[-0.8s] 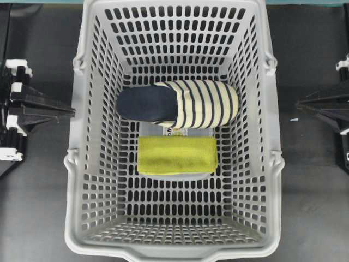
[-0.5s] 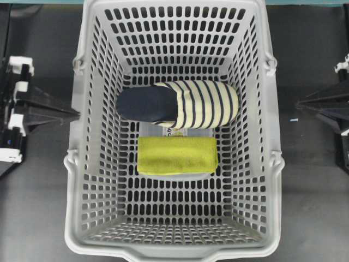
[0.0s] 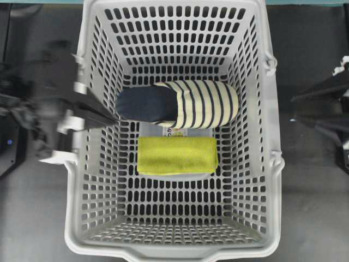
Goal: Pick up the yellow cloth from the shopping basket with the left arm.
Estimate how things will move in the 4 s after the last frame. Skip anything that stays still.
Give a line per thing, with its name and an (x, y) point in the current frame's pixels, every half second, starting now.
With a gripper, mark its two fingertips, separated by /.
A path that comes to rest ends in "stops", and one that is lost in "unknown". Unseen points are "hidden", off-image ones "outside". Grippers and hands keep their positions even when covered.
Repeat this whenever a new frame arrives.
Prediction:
yellow cloth: (177, 155) (177, 155) (177, 155) (177, 155) (174, 150) (171, 140) (167, 131) stops
robot's left gripper: (129, 117)/(128, 121) (172, 113)/(169, 156) (190, 136)/(187, 175) (187, 143)/(185, 168) (188, 148)/(187, 159) (181, 124)/(180, 138) (177, 121)/(177, 135) (177, 121)/(176, 135) (181, 122)/(181, 135)
robot's right gripper: (306, 120)/(304, 90) (311, 131)/(305, 85) (313, 130)/(308, 84) (314, 130)/(308, 84) (316, 130)/(311, 83) (319, 129)/(313, 83) (320, 129)/(314, 84) (322, 129)/(316, 83) (330, 128)/(323, 82)

